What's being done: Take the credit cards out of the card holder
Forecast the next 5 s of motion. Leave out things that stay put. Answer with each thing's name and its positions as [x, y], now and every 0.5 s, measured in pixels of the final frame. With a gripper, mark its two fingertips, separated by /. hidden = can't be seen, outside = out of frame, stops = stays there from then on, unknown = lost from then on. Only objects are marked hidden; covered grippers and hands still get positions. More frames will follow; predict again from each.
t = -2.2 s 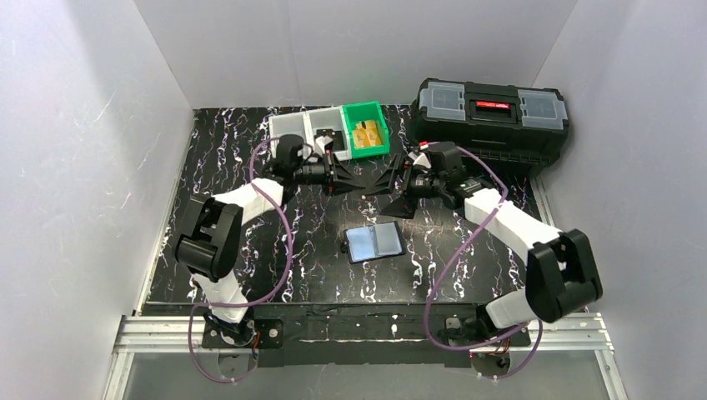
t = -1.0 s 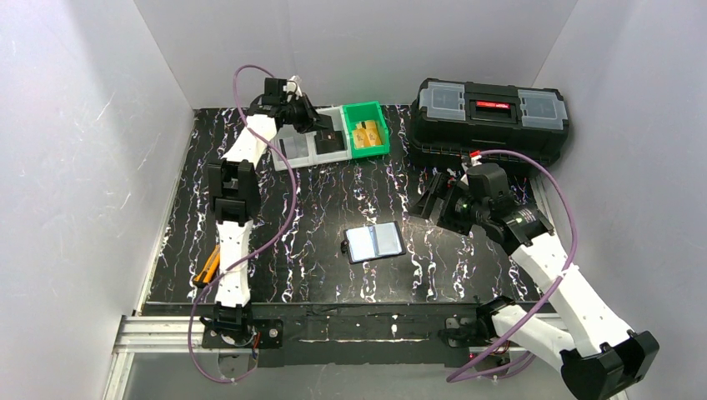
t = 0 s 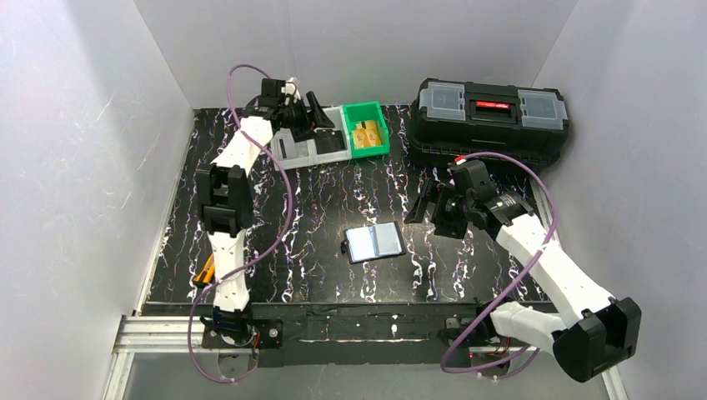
robot's left gripper: [319, 134]/[334, 126] [354, 209]/[357, 209] [353, 236]/[353, 236] [349, 243]/[349, 243] [349, 243]/[349, 243] [349, 243]/[349, 243] [349, 243]/[349, 243] [343, 231]/[346, 231] [346, 242]/[346, 242] [347, 242]/[347, 242] [352, 232]/[353, 232]
robot's right gripper: [406, 219]/[434, 231] [399, 228]/[417, 236] [400, 240]/[402, 241] [396, 239]/[398, 240] [390, 241]/[392, 242] [384, 241]/[388, 242] [378, 240]/[386, 242] [373, 235]/[386, 239] [375, 240]/[383, 242] [365, 243]/[372, 246] [359, 244]/[365, 246]

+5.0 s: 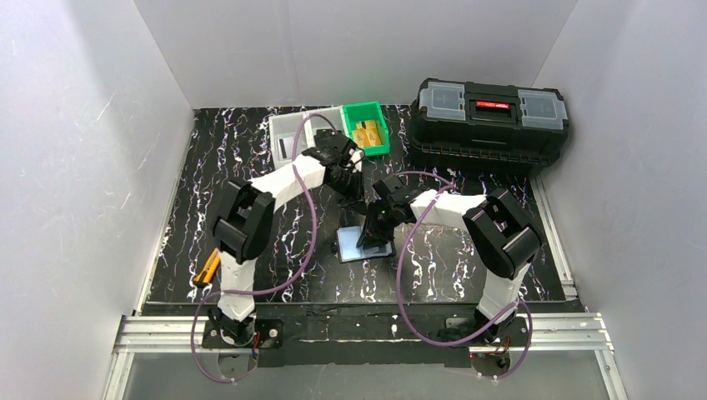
robot's left gripper: [367, 214]/[367, 214] [366, 227]/[366, 227] [365, 228]/[365, 228] [365, 228]/[365, 228] [355, 221]/[361, 221] [330, 242]/[336, 241] [329, 235]/[336, 233] [353, 229]/[357, 229] [363, 239]/[363, 239] stops
robot's right gripper: [358, 245]/[364, 247] [358, 245]/[364, 247] [369, 226]/[384, 232] [377, 241]/[384, 244] [381, 244]/[383, 245] [363, 247]/[372, 249] [348, 252]/[367, 256] [372, 228]/[392, 236] [387, 239]/[397, 242] [379, 255]/[385, 256] [378, 253]/[386, 255]

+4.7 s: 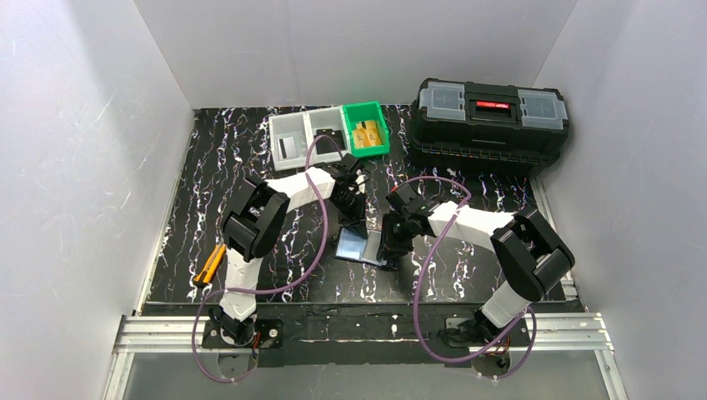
robot's left gripper: [367, 237]/[367, 237] [362, 240]/[362, 240] [366, 252]/[366, 252] [367, 253]/[367, 253] [368, 254]/[368, 254] [373, 256]/[373, 256] [359, 245]/[359, 245] [352, 248]/[352, 248] [351, 249]/[351, 249] [350, 249]/[350, 249] [342, 237]/[343, 237]
robot's right gripper: [378, 256]/[384, 257] [377, 253]/[386, 255] [377, 251]/[386, 256] [379, 250]/[386, 255] [376, 245]/[383, 250] [370, 236]/[380, 243] [369, 236]/[382, 244] [356, 236]/[370, 241] [359, 238]/[376, 244] [364, 242]/[383, 248] [366, 241]/[378, 247]

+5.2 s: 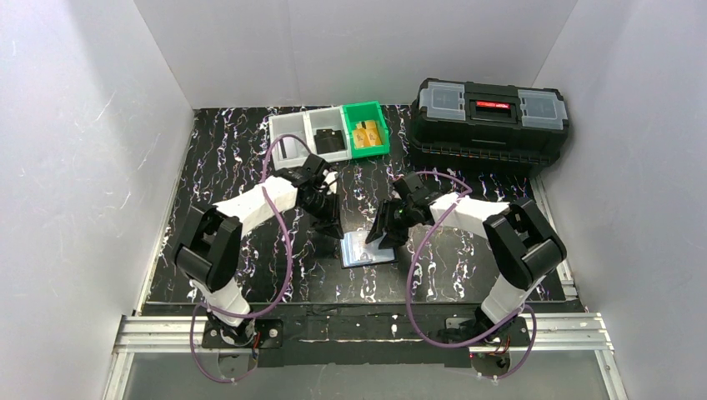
white credit card: [359, 248] [362, 248] [363, 248] [364, 248] [365, 248] [371, 247] [378, 246] [384, 241] [382, 224] [378, 212] [376, 208]
robot's left gripper: [342, 237]/[343, 237] [353, 246]/[353, 246] [353, 247]/[353, 247] [353, 247]/[353, 247] [353, 247]/[353, 247] [352, 247]/[352, 247] [352, 246]/[352, 246] [348, 236]/[351, 236] [353, 204]/[364, 197] [365, 201]/[372, 190] [371, 193]/[372, 188]
robot's right gripper: [366, 241]/[378, 246] [368, 244]/[373, 248] [368, 245]/[373, 249] [371, 245]/[374, 248] [371, 245]/[372, 246] [379, 243]/[379, 243] [387, 244]/[387, 244] [395, 239]/[395, 239] [389, 213]/[389, 213] [385, 202]/[385, 202] [383, 201]/[383, 201]

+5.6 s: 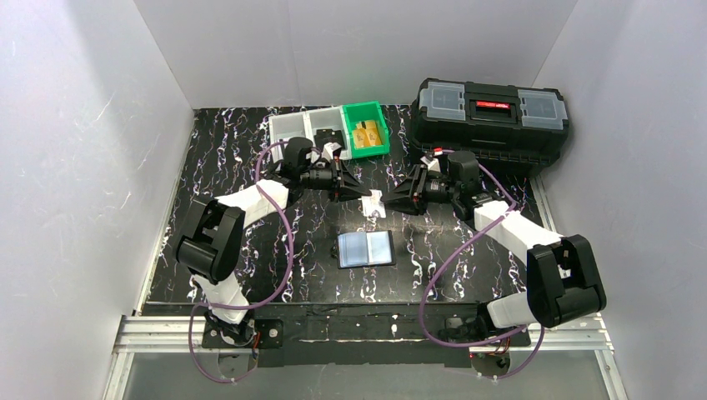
white credit card: [373, 203] [350, 172] [314, 142] [295, 141] stops
robot's left gripper: [371, 195]/[371, 195] [348, 156]/[348, 156] [302, 133]/[302, 133] [285, 124]/[285, 124] [278, 130]/[298, 128] [285, 136]/[308, 130] [309, 193]/[331, 187] [306, 216]/[327, 209] [306, 224]/[326, 217] [316, 230]/[331, 226] [337, 243]/[346, 241]
robot's right gripper: [381, 197]/[384, 204] [389, 194]/[405, 210] [402, 206]/[422, 221] [405, 212]/[427, 226] [403, 215]/[425, 229] [399, 220]/[422, 233] [366, 229]/[393, 234] [353, 242]/[378, 244] [349, 249]/[369, 249] [361, 251]/[363, 251] [363, 251]/[363, 251]

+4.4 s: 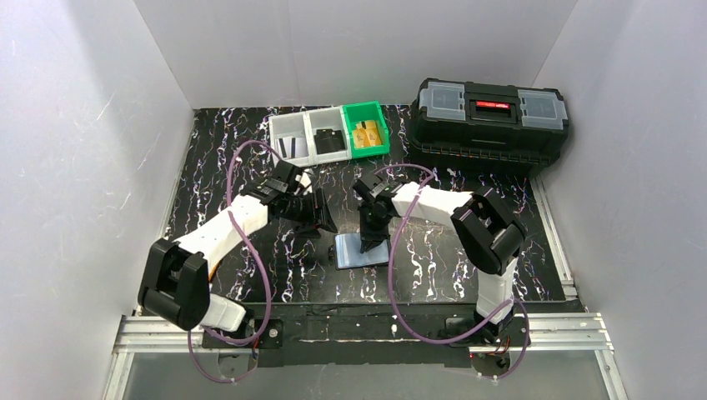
robot's left gripper: [322, 234]/[335, 231] [341, 246]/[350, 244] [353, 250]/[358, 249] [356, 250]/[356, 250] [368, 241]/[378, 240] [372, 245]/[385, 243] [343, 228]/[353, 226] [346, 237]/[347, 237] [344, 247]/[344, 247] stops
robot's right gripper: [362, 251]/[363, 251] [363, 251]/[363, 251] [363, 251]/[363, 251] [362, 237]/[377, 243] [379, 224]/[397, 230] [391, 228]/[410, 235] [364, 234]/[380, 238] [360, 246]/[373, 248] [351, 247]/[370, 248] [349, 249]/[369, 250] [360, 251]/[367, 251]

